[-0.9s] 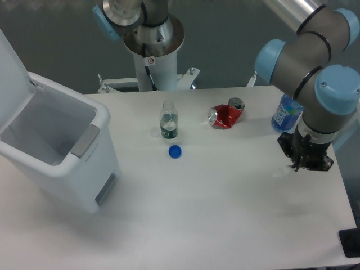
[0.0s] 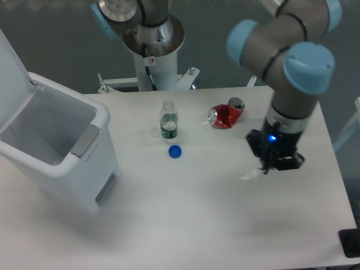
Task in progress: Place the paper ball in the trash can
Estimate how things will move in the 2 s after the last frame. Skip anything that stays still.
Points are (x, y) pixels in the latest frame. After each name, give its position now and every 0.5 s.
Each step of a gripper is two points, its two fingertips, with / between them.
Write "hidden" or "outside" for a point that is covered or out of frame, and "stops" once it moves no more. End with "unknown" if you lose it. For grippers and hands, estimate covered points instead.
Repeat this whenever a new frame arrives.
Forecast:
white paper ball: (252, 174) (181, 161) (84, 119) (42, 115) hidden
gripper: (269, 171)/(269, 171) (195, 157)/(195, 157) (100, 115)/(100, 115) (68, 121)/(47, 97) (73, 123)/(47, 99)

